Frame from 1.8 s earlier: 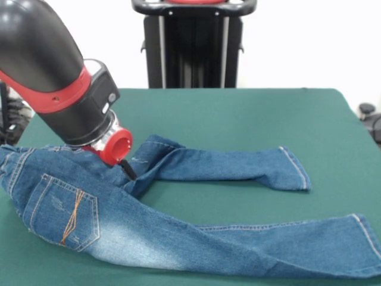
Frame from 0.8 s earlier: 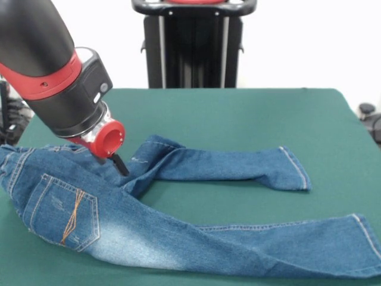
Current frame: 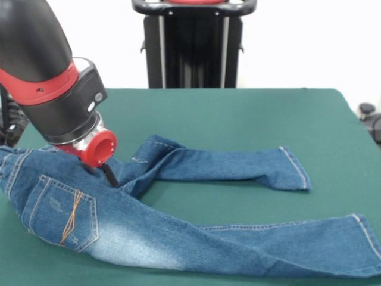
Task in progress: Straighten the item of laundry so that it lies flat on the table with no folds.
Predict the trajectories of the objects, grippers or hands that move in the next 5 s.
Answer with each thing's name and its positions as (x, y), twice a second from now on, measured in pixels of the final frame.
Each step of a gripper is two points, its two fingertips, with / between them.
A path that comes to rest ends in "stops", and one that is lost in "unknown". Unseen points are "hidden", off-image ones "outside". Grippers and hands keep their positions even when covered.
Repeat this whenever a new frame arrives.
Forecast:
blue denim jeans: (167, 214) (165, 214) (165, 214) (165, 215) (163, 217) (163, 219) stops
gripper: (111, 187)/(95, 177) (96, 194)/(81, 185) (96, 194)/(82, 184) (100, 194)/(84, 184) (92, 209)/(76, 199) (94, 216)/(77, 206) (93, 211)/(77, 201) (72, 212)/(55, 201) (44, 213)/(26, 200) (32, 209)/(13, 196) (38, 207)/(17, 193)

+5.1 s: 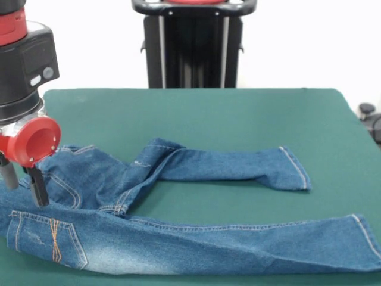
gripper: (38, 205)/(17, 192) (54, 185)/(36, 173) (72, 176)/(56, 165) (77, 175)/(60, 165) (86, 183)/(69, 173) (93, 187)/(76, 177) (86, 197)/(69, 187) (89, 224)/(72, 215) (88, 222)/(70, 213) (75, 219)/(58, 209) (55, 222)/(37, 211)

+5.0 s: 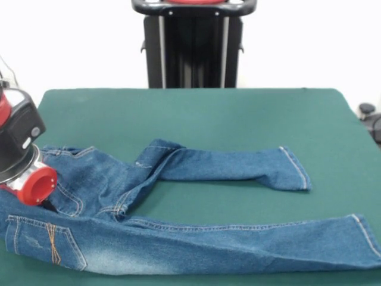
gripper: (55, 222)/(37, 211) (53, 226)/(35, 215) (54, 232)/(36, 220) (51, 240)/(32, 228) (48, 246)/(29, 233) (53, 253)/(33, 240) (44, 262)/(24, 248) (34, 267)/(13, 252) (26, 277)/(4, 261) (23, 278)/(1, 262) (31, 263)/(8, 248)

